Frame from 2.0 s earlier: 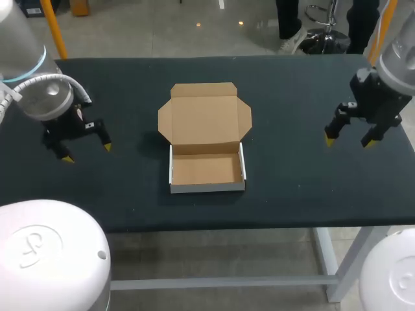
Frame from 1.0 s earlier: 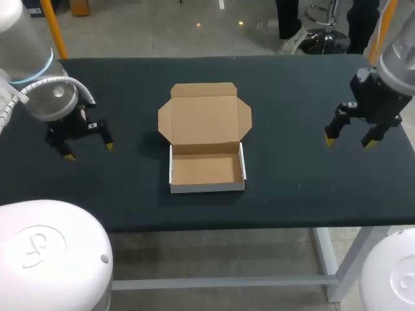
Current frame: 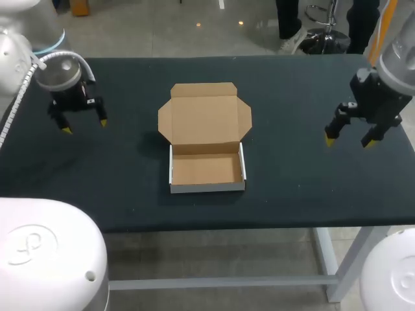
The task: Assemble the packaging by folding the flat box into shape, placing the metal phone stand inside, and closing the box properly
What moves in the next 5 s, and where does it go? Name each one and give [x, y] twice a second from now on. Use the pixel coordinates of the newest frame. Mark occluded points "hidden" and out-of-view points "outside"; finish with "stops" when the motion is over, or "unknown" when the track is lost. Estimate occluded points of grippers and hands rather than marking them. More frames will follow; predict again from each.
robot's left gripper: [85, 125] [83, 123] [82, 122] [81, 119] [79, 114] [80, 110] [79, 106] [80, 103] [80, 100] stops

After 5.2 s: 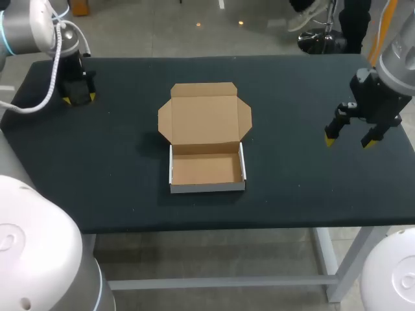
dark metal phone stand: [79, 93] [78, 91] [76, 90] [78, 91] [86, 95] [90, 104] [93, 109] [105, 115] [128, 126] [156, 138] [183, 150]
robot's left gripper: [79, 97] [79, 95] [77, 92] [79, 93] [88, 99] [92, 108] [94, 112] [107, 118] [129, 127] [157, 136] [185, 148]
robot's right gripper: [350, 142] [349, 142] [349, 142] [337, 140] [328, 152] [324, 163] stops

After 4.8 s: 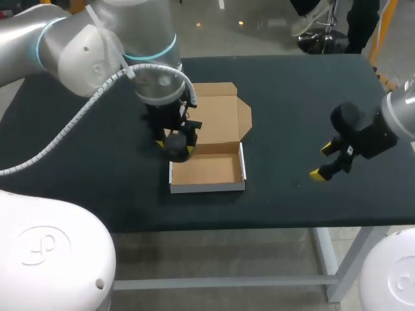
dark metal phone stand: [176, 146] [194, 156] [204, 167] [207, 168] stops
robot's left gripper: [176, 144] [194, 153] [205, 163] [209, 166] [209, 168] [207, 166] [207, 164] [206, 166] [207, 168] [208, 170] [208, 180]

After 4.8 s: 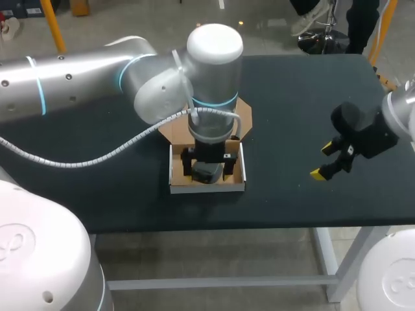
dark metal phone stand: [207, 168] [209, 173] [209, 181] stops
cardboard box: [206, 139] [207, 143] [208, 151] stops
robot's left gripper: [207, 175] [211, 188] [211, 198] [212, 195] [211, 179] [194, 160] [172, 141] [159, 131] [157, 129] [153, 132] [143, 129]
robot's right gripper: [323, 161] [323, 161] [323, 161] [323, 161] [323, 161] [323, 161] [323, 161] [323, 161] [323, 161] [319, 162] [313, 148]

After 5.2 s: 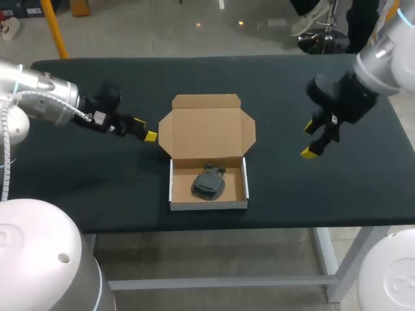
robot's left gripper: [145, 130] [148, 126] [159, 126] [169, 128] [174, 130] [175, 129] stops
robot's right gripper: [309, 140] [302, 127] [293, 119] [290, 115] [289, 114] stops

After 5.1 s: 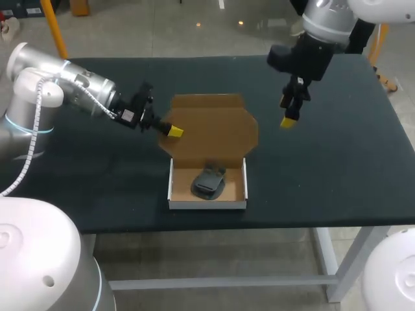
cardboard box: [208, 152] [208, 150] [208, 152] [209, 156] [209, 159] stops
robot's left gripper: [177, 131] [177, 130] [176, 132] [177, 137] [176, 140] stops
robot's right gripper: [286, 112] [285, 111] [283, 110] [282, 108] [279, 106] [268, 98] [243, 88] [222, 88] [213, 94] [211, 101] [210, 109]

